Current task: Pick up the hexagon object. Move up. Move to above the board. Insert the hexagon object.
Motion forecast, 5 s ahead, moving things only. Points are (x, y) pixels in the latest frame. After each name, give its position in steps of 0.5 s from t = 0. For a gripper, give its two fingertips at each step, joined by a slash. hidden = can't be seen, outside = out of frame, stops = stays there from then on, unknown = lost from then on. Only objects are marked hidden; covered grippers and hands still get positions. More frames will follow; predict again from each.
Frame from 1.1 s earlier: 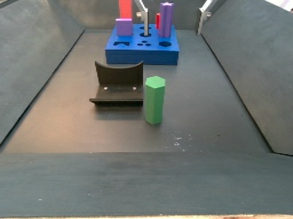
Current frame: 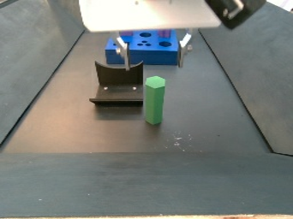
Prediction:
green hexagonal peg: (155, 100) (155, 100) (155, 101) (155, 101) (155, 101) (155, 86) (153, 63) (152, 34) (151, 0) hidden hidden
gripper: (132, 70)/(176, 68) (135, 93)/(175, 91) (147, 101)/(164, 101) (148, 102)/(165, 101) (147, 102)/(165, 102) (147, 85)/(166, 84) (142, 64)/(163, 65) (140, 32)/(163, 34) outside outside outside

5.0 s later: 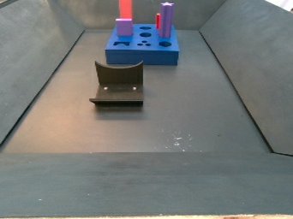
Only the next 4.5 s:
green hexagonal peg: hidden hidden hidden hidden (163, 2) (162, 14) (163, 25) (165, 28) (167, 32) (168, 40)
gripper: outside outside outside outside outside (155, 17)/(168, 17) (156, 24)/(168, 25) (159, 28)/(171, 28) (161, 31)/(173, 31) (161, 41)/(173, 40)

